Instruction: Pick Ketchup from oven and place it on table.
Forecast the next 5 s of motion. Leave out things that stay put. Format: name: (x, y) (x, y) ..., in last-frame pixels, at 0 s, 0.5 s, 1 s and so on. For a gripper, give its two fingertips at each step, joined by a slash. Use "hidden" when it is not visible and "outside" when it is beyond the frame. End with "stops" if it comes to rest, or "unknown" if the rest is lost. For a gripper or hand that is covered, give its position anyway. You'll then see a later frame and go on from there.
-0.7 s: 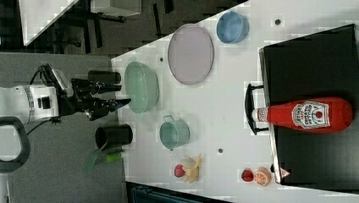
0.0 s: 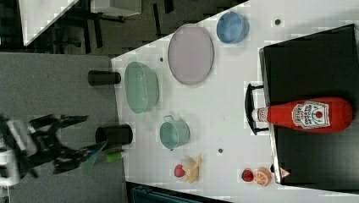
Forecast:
red ketchup bottle: (306, 115) (306, 115) (306, 115) (306, 115) (306, 115) (281, 113) (231, 111) (208, 110) (203, 111) (203, 111) (214, 107)
black robot gripper: (89, 118)/(105, 144) (164, 113)/(175, 145) (240, 108)/(245, 147) (288, 103)/(290, 145) (300, 99)/(302, 138) (281, 96)/(284, 132) (234, 94)/(237, 128) (211, 96)/(217, 124) (203, 100)/(214, 121) (199, 101)/(212, 117) (200, 97)/(213, 114)

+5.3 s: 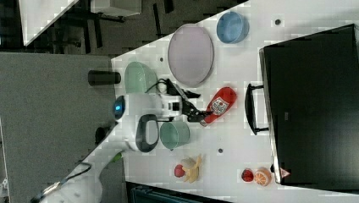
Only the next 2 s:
black robot gripper: (201, 95)/(213, 113) (169, 85)/(183, 104) (148, 89)/(161, 110) (127, 93)/(139, 116) (116, 95)/(127, 119)

